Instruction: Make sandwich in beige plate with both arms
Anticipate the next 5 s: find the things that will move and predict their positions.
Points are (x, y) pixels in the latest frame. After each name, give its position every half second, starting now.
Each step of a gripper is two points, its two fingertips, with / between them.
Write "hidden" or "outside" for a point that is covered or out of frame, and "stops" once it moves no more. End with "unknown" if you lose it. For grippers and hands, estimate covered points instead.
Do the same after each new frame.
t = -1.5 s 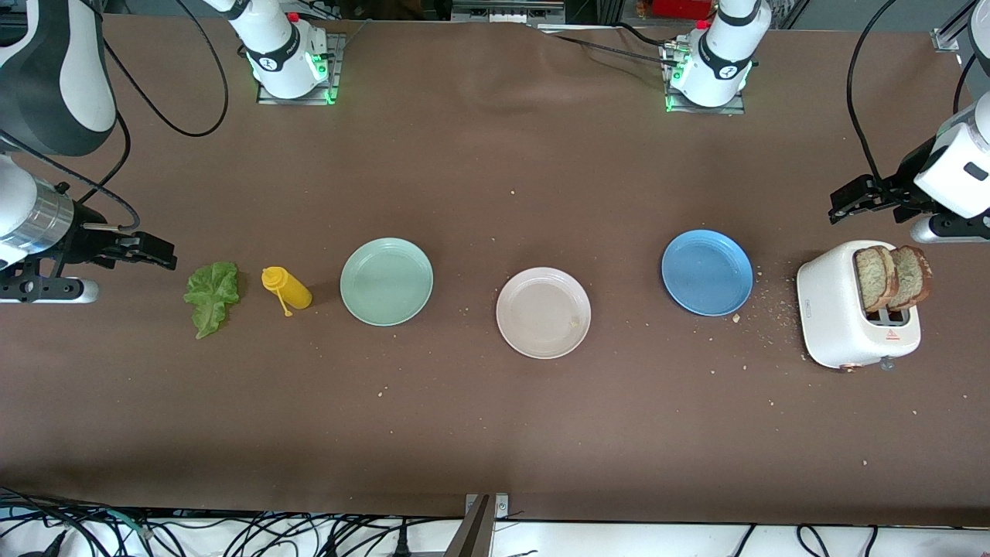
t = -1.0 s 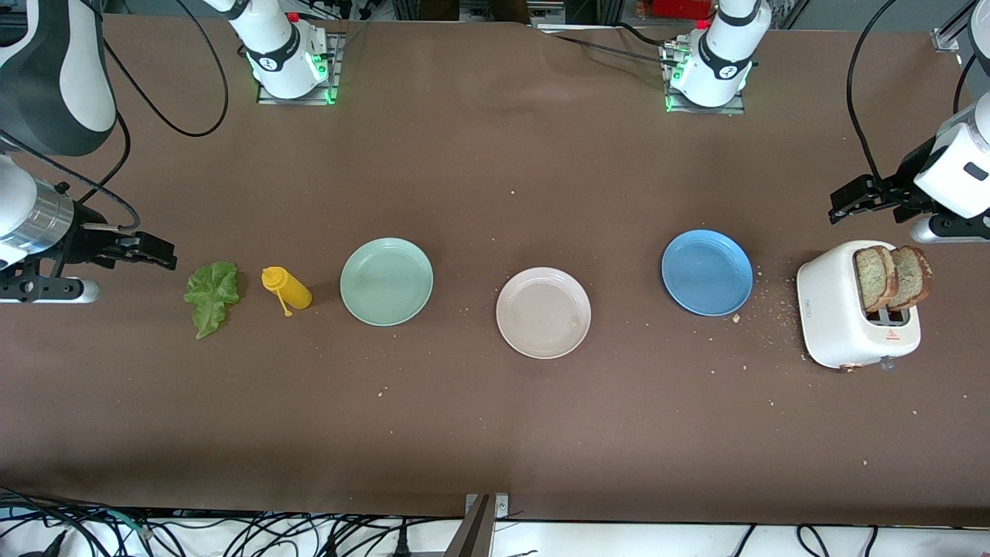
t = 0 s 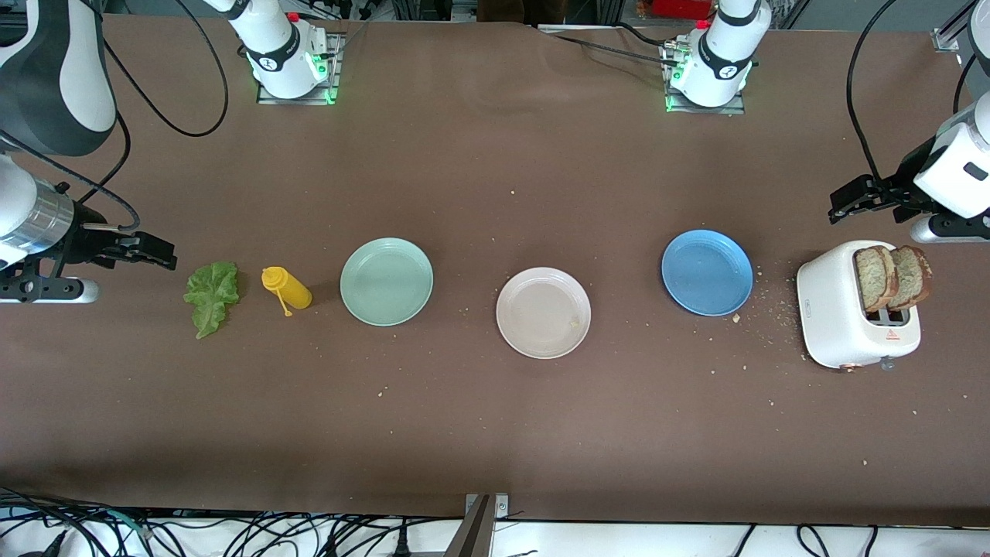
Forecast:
robot's left gripper: (832, 218)/(892, 217) (832, 218)/(892, 217) (832, 218)/(892, 217) (831, 218)/(891, 217) (831, 218)/(891, 217) (831, 218)/(891, 217) (831, 218)/(891, 217) (830, 218)/(890, 217) (829, 219)/(889, 218) (839, 222)/(897, 219) (859, 240)/(909, 232)
robot's right gripper: (115, 264)/(170, 265) (114, 264)/(170, 265) (114, 264)/(170, 265) (115, 264)/(170, 265) (115, 264)/(170, 265) (115, 264)/(170, 265) (113, 263)/(169, 265) (122, 265)/(176, 264) (133, 273)/(184, 257) (145, 280)/(187, 246) (158, 281)/(184, 238)

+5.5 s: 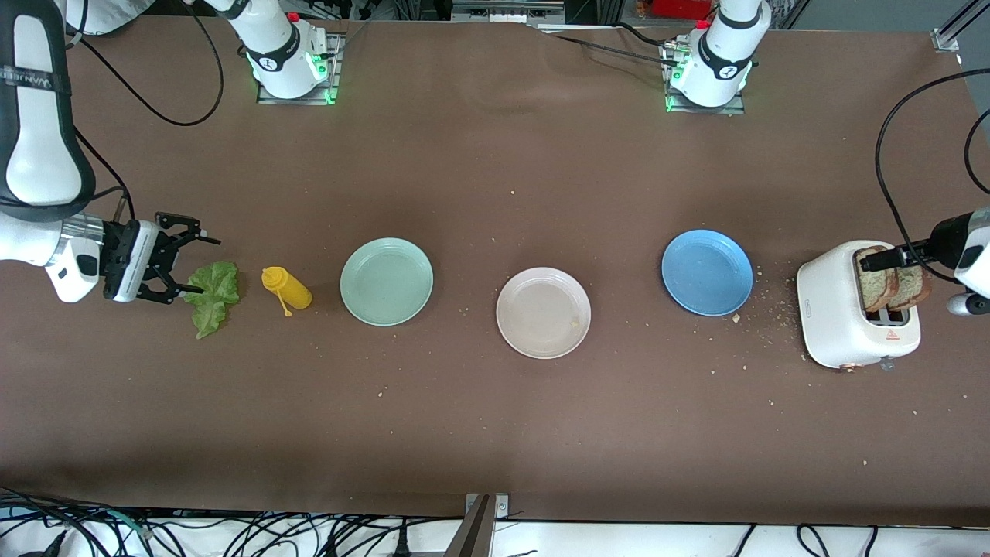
yellow mustard bottle: (286, 288) (286, 288) (286, 288) (286, 288) (287, 287) (289, 280) (290, 278) (292, 282) (293, 288) (297, 292) (306, 295)
bread slice: (874, 282) (874, 282) (874, 282) (874, 280) (879, 276) (895, 278) (801, 288) (655, 300) (570, 315) (540, 316) (543, 312)
robot's left gripper: (863, 264)/(913, 254) (865, 287)/(912, 276) (858, 293)/(901, 284) (864, 287)/(879, 284) (883, 278)/(889, 278) (933, 276)/(939, 276) (832, 288)/(836, 288) (665, 305)/(668, 305) (572, 325)/(574, 325) (545, 320)/(547, 320) (548, 314)/(549, 315)
robot's right gripper: (201, 289)/(216, 244) (230, 299)/(240, 256) (256, 302)/(261, 260) (278, 304)/(282, 264) (295, 304)/(298, 264) (301, 303)/(303, 267) (306, 294)/(307, 278) (306, 296)/(307, 283) (307, 301)/(308, 289) (310, 303)/(310, 290) (314, 305)/(315, 292)

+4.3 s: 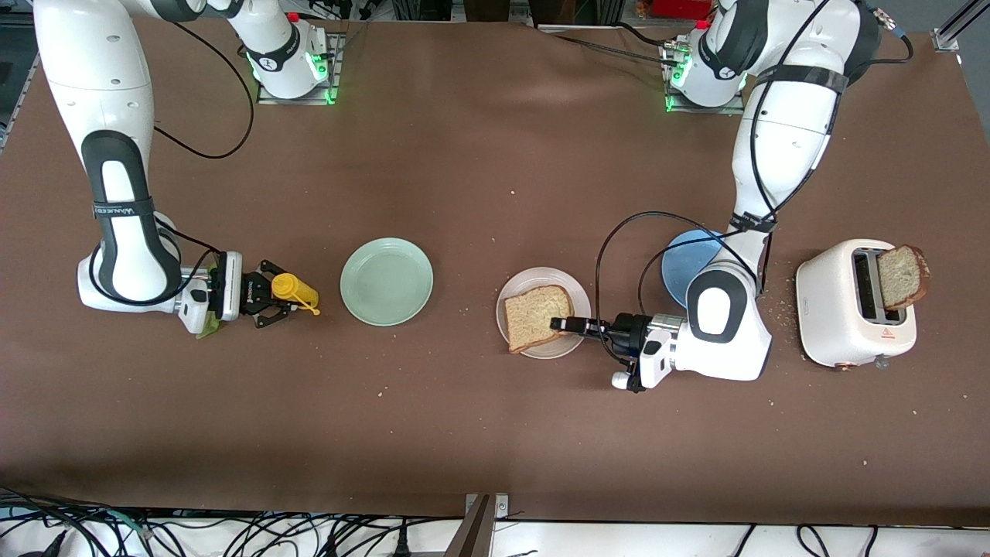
yellow mustard bottle: (294, 291) (302, 294) (311, 297) (317, 299) (350, 299) (399, 294) (442, 288) (462, 285) (471, 285) stops
robot's left gripper: (550, 322)/(551, 323) (546, 318)/(548, 318) (548, 307)/(552, 308) (579, 311)/(606, 314) (680, 314)/(719, 313) (777, 303)/(825, 301) (809, 297)/(863, 294) stops
robot's right gripper: (308, 302)/(309, 290) (312, 304)/(312, 291) (322, 308)/(323, 295) (327, 310)/(327, 297) (347, 311)/(348, 298) (375, 310)/(378, 296) (412, 299)/(416, 286) (433, 295)/(436, 284) (443, 293)/(444, 284) stops

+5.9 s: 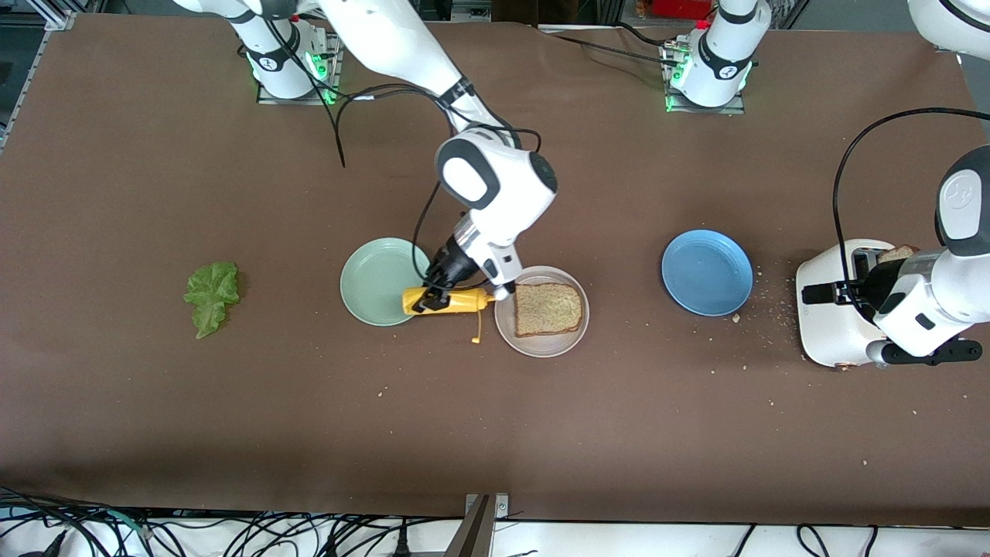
yellow mustard bottle: (447, 300) (395, 313) (359, 311) (317, 298) (278, 283) (258, 272) (244, 272) (250, 278) (257, 284) (265, 289) (265, 289)
robot's right gripper: (416, 310)/(417, 299) (363, 324)/(367, 310) (332, 321)/(335, 306) (299, 314)/(301, 299) (291, 292)/(292, 278) (277, 281)/(278, 269) (263, 284)/(264, 271) (272, 289)/(274, 277) (281, 299)/(283, 287) (283, 299)/(285, 290) (274, 313)/(282, 278)

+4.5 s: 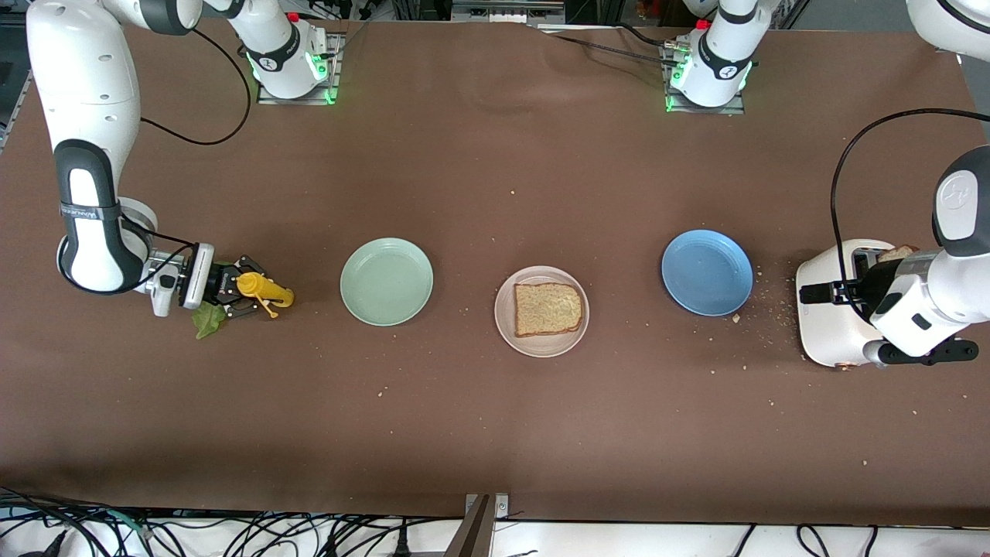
robot's right gripper: (283, 299)/(285, 290) (275, 313)/(283, 279) (246, 318)/(257, 280) (184, 310)/(196, 269) (109, 308)/(130, 269) (73, 287)/(116, 265) (137, 302)/(180, 292) (169, 298)/(208, 292) (188, 302)/(221, 299) (210, 302)/(216, 302) (184, 308)/(187, 308)

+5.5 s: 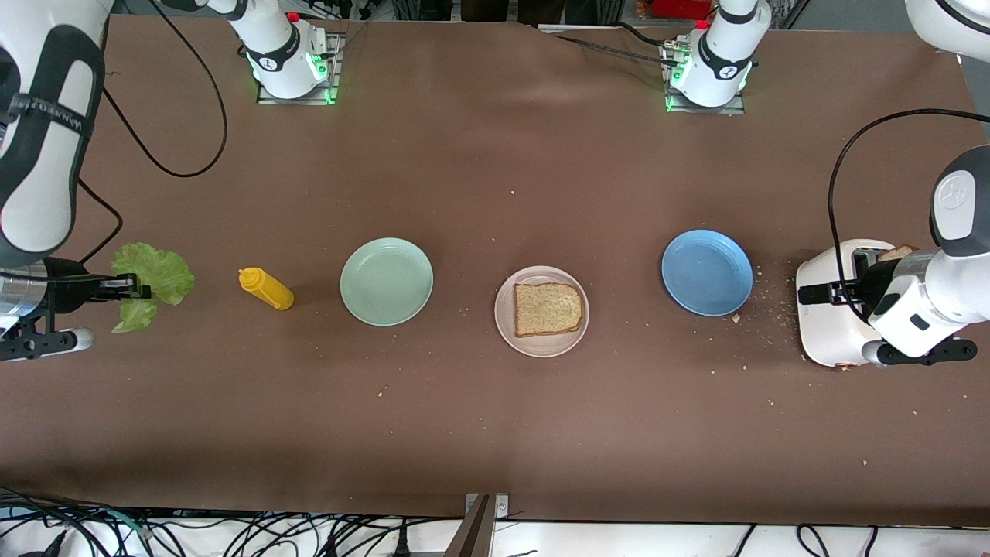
green lettuce leaf: (152, 283) (265, 277) (378, 308) (479, 324) (528, 322) (542, 316) stops
bread slice: (905, 278) (905, 278) (905, 278) (905, 278) (905, 278) (905, 278) (906, 278) (910, 276) (894, 277) (819, 281) (743, 284)
robot's left gripper: (800, 295)/(854, 292) (812, 295)/(865, 289) (838, 281)/(895, 278) (862, 265)/(917, 264) (908, 258)/(962, 261) (890, 265)/(937, 267) (910, 268)/(926, 268) (915, 268)/(921, 268) (952, 251)/(957, 251) (905, 250)/(909, 251) (764, 273)/(767, 274)
robot's right gripper: (144, 293)/(147, 293) (253, 290)/(255, 291) (360, 322)/(362, 325) (471, 340)/(472, 342) (510, 329)/(511, 331) (524, 324)/(524, 327) (530, 323)/(531, 325) (530, 313)/(534, 332) (523, 309)/(530, 343) (488, 301)/(500, 336) (379, 272)/(412, 301)

